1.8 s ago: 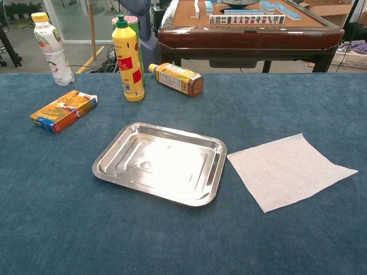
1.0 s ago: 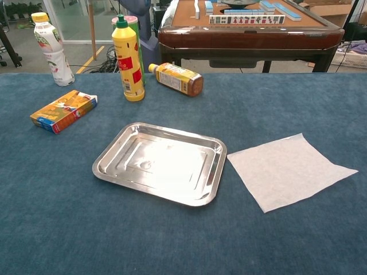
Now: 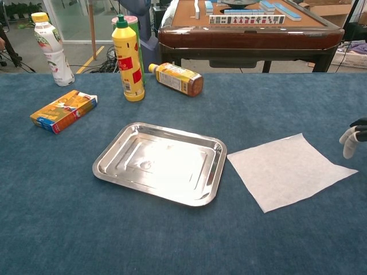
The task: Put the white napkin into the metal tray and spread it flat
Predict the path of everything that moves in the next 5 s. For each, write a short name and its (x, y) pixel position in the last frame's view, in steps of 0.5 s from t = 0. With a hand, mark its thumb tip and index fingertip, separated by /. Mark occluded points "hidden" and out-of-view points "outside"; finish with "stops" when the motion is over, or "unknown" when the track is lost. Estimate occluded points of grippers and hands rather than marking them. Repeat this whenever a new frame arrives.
white napkin: (285, 170) (285, 170) (284, 169) (281, 155) (269, 124) (236, 104) (198, 114) (167, 141) (153, 156) (152, 162) (151, 166)
five-fingered robot hand: (366, 178)/(348, 158) (346, 180)/(333, 164) (340, 174)/(335, 167) (334, 149)/(334, 147) (305, 93)/(304, 91) (259, 76)/(258, 74) (215, 96)/(214, 94) (191, 124)/(190, 122) (186, 134)/(186, 132) (193, 146)/(192, 143) (194, 164)/(185, 151)

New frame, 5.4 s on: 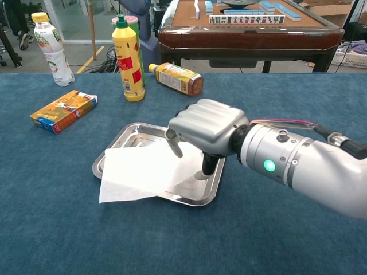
white napkin: (151, 168) (151, 169) (151, 169) (151, 169) (152, 169) (152, 167) (155, 164) (156, 163) (158, 162) (162, 159) (162, 158)
five-fingered robot hand: (196, 176)/(181, 156) (176, 160)/(160, 155) (152, 144)/(141, 161) (144, 168)/(137, 189) (133, 184)/(128, 203) (125, 187)/(122, 203) (122, 176)/(120, 192) (124, 167)/(123, 182) (131, 162)/(130, 177) (136, 158)/(135, 172) (137, 152)/(136, 166)

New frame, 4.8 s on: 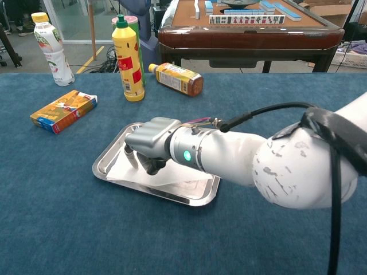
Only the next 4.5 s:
five-fingered robot hand: (137, 154)/(136, 168) (137, 148)/(136, 162) (140, 144)/(139, 158) (199, 153)/(193, 168) (201, 162)/(196, 178) (201, 167)/(195, 182) (233, 133)/(225, 144) (322, 104)/(321, 99) outside outside

